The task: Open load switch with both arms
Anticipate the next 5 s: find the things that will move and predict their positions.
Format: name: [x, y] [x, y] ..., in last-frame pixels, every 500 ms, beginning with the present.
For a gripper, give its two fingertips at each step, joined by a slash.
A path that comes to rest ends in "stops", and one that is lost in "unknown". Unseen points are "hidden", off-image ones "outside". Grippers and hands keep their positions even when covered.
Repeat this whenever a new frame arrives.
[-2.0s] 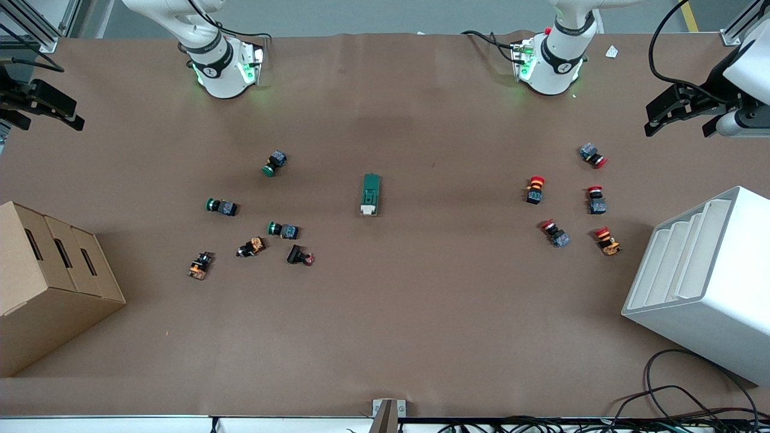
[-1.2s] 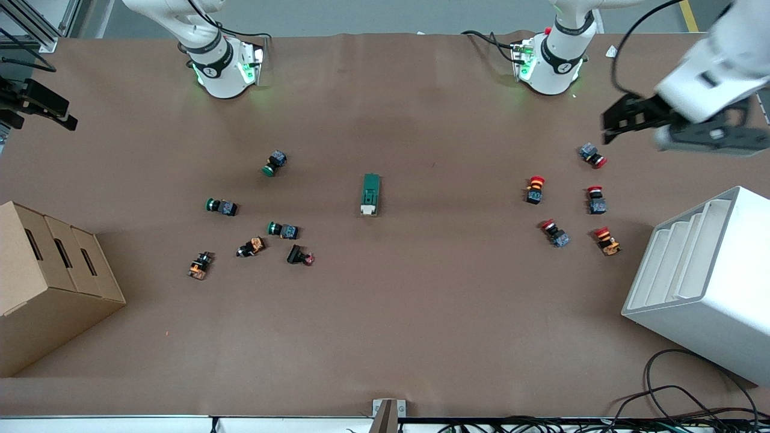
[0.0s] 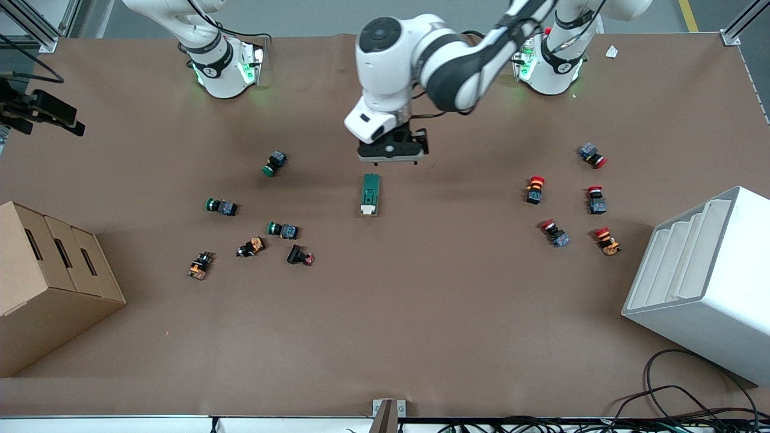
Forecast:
robot's left gripper: [377, 163]/[413, 162] [358, 168]/[389, 164] [358, 175]/[389, 171] [357, 177]/[386, 175] [357, 180]/[387, 179] stops
robot's right gripper: [34, 130]/[82, 131] [59, 154]/[103, 157] [141, 171]/[177, 190] [207, 193]/[239, 215] [272, 196]/[294, 225] [324, 194]/[338, 224] [351, 193]/[361, 222] [362, 184]/[372, 213] [363, 173]/[372, 202] [360, 162]/[371, 191] [364, 151]/[376, 180]

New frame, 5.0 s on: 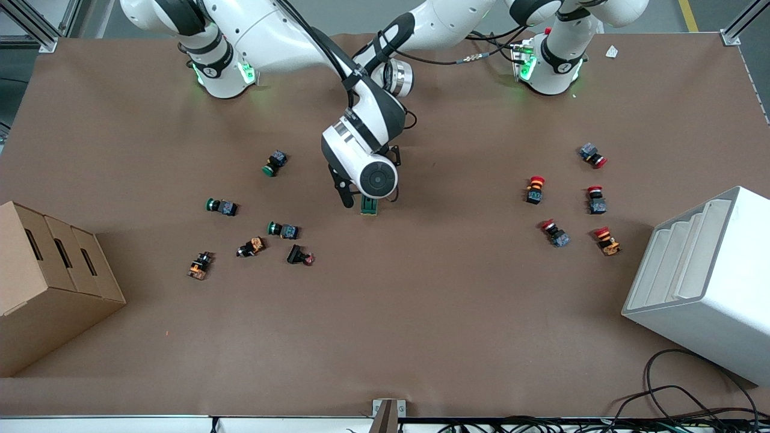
robot's left gripper: [359, 179]/[388, 181] [359, 180]/[388, 181] [359, 180]/[387, 181] [357, 180]/[386, 179] [355, 189]/[386, 185] [378, 217]/[412, 210] [415, 244]/[454, 235] [477, 250]/[521, 241] [575, 220]/[627, 217] [633, 176]/[685, 178] [632, 143]/[684, 145]
robot's right gripper: [364, 152]/[375, 180] [362, 150]/[374, 178] [329, 176]/[349, 202] [229, 213]/[263, 227] [126, 226]/[166, 229] [74, 218]/[117, 218] [70, 214]/[115, 214] [70, 213]/[115, 212] [67, 212]/[112, 212] [58, 210]/[104, 210] [50, 206]/[98, 206]

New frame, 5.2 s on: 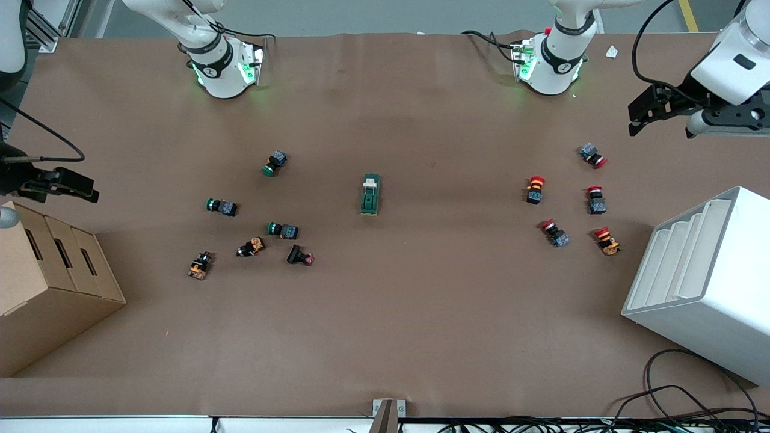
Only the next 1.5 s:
robot's right gripper: [47, 198]/[96, 198] [54, 182]/[101, 182] [51, 172]/[99, 172] [39, 142]/[90, 140]

